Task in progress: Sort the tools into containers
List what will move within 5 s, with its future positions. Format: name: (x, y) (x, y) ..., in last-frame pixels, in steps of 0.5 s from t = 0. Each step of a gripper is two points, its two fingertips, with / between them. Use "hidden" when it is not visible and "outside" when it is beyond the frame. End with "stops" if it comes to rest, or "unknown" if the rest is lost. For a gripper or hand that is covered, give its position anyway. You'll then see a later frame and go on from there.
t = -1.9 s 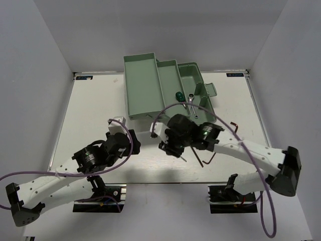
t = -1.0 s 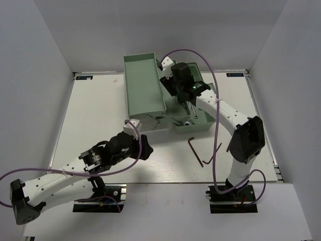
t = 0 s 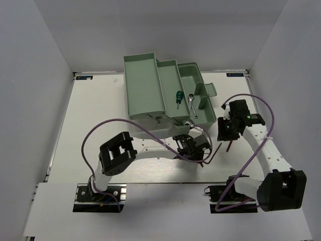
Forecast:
brown hex key: (195, 152) (195, 152) (195, 152) (191, 153) (186, 155) (187, 160) (167, 138) (145, 97) (136, 82) (136, 87) (136, 88)
robot's left gripper: (186, 155)/(199, 158) (193, 151)/(204, 152) (191, 151)/(201, 152) (183, 154)/(189, 154) (183, 156)/(183, 156) (187, 168)/(187, 168) (174, 127)/(174, 127) (139, 86)/(139, 86) (134, 76)/(134, 76) (134, 87)/(135, 87) (133, 80)/(146, 79)
robot's right gripper: (218, 139)/(224, 139) (217, 140)/(222, 141) (218, 140)/(223, 141) (219, 139)/(224, 140) (218, 138)/(226, 141) (220, 145)/(226, 147) (220, 147)/(226, 149) (215, 151)/(221, 152) (214, 151)/(221, 153) (214, 150)/(221, 151) (220, 150)/(220, 150)

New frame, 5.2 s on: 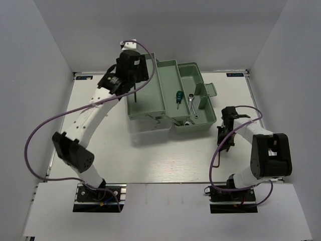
thin brown hex key: (219, 155) (201, 129) (176, 98) (152, 90) (149, 95) stops
thick brown hex key: (233, 136) (233, 136) (233, 136) (233, 136) (233, 136) (233, 136) (233, 136) (233, 132) (224, 97) (189, 84) (154, 93)
robot's left gripper: (130, 73)/(144, 72) (124, 97)/(139, 99) (125, 124)/(136, 128) (122, 139)/(133, 140) (122, 140)/(130, 139) (120, 139)/(132, 140) (121, 136)/(135, 138) (122, 136)/(135, 138) (119, 137)/(133, 138) (119, 136)/(133, 136) (118, 139)/(132, 137)
robot's right gripper: (220, 150)/(220, 150) (212, 129)/(212, 129) (168, 88)/(168, 88) (151, 80)/(151, 80) (168, 78)/(168, 78) (226, 124)/(237, 122) (229, 138)/(237, 140) (235, 138)/(235, 138) (227, 95)/(227, 95) (176, 64)/(176, 63) (141, 79)/(142, 79)

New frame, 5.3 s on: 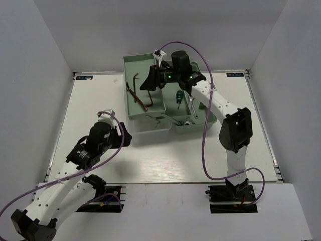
green toolbox with clear lid: (168, 95) (168, 95) (168, 95) (168, 95) (168, 96) (167, 95) (167, 95) (167, 96) (168, 95) (179, 89) (185, 94)
brown hex key: (135, 87) (132, 88) (131, 88) (131, 88) (132, 89) (138, 86) (144, 85) (149, 85) (154, 84) (167, 86) (174, 92)
thin brown hex key: (149, 95) (149, 95) (149, 94) (149, 94) (151, 94) (158, 91) (164, 90) (169, 90) (174, 90) (187, 92) (188, 97)
thick brown hex key: (136, 97) (136, 97) (137, 97) (137, 97) (138, 97) (145, 94) (151, 94) (156, 93) (161, 93) (175, 94) (176, 99)
stubby green screwdriver: (179, 99) (180, 98) (180, 98) (180, 98) (180, 99) (184, 98) (187, 97) (190, 97) (193, 96) hidden hidden
robot's left gripper: (117, 137)/(131, 136) (110, 136)/(123, 134) (110, 136)/(122, 134) (109, 136)/(121, 134) (120, 153)/(124, 150) (129, 147)/(133, 143) (137, 130)/(140, 125) (137, 117)/(139, 113) (138, 112)/(141, 107) (147, 88)/(151, 85) (163, 87)/(166, 84)
robot's right gripper: (140, 88)/(145, 85) (152, 120)/(149, 112) (153, 148)/(150, 138) (143, 139)/(141, 130) (144, 135)/(144, 135) (140, 127)/(140, 127) (143, 134)/(144, 129) (161, 135)/(161, 135) (217, 88)/(217, 88) (212, 109)/(212, 109) (204, 111)/(204, 111)

